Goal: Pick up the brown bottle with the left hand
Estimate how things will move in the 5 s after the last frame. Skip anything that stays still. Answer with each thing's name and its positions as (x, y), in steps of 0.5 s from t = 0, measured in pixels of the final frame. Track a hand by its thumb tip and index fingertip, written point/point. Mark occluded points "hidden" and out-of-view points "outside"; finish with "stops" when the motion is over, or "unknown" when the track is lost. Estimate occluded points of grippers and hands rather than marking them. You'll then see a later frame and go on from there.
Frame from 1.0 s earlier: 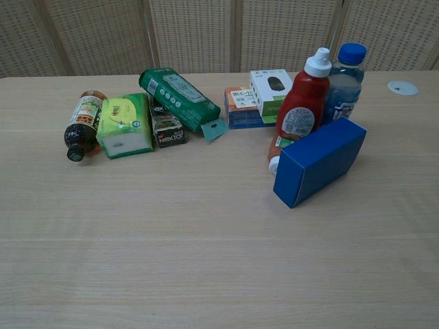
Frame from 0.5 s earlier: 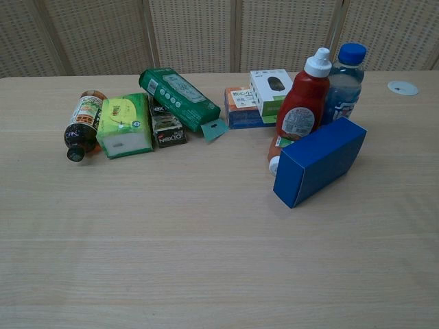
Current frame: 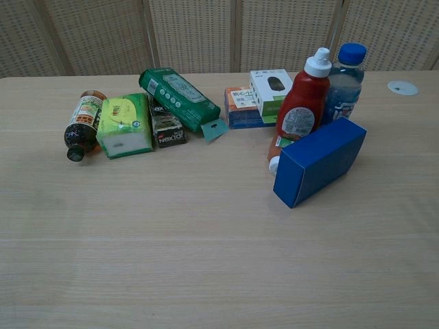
brown tea bottle: (85, 124) (85, 124) (86, 123) (90, 121) (100, 121) (100, 124) (91, 128) (89, 129) (88, 131) (85, 136) (74, 126)
light green tissue pack: (125, 125) (125, 125) (126, 125) (134, 124) (147, 121) stops
black NexTool box: (166, 120) (166, 120) (166, 120) (170, 118) (178, 112) stops
dark green pouch: (182, 101) (182, 101) (182, 101) (187, 100) (201, 98) stops
left robot hand: outside (9, 150)/(27, 109) (54, 170)/(70, 139) (87, 168)/(98, 141) (109, 160)/(115, 138) (92, 160)/(112, 121) (40, 156)/(80, 102) (54, 152)/(93, 101) (69, 158)/(105, 114) (84, 162)/(106, 131) (89, 143)/(104, 108)

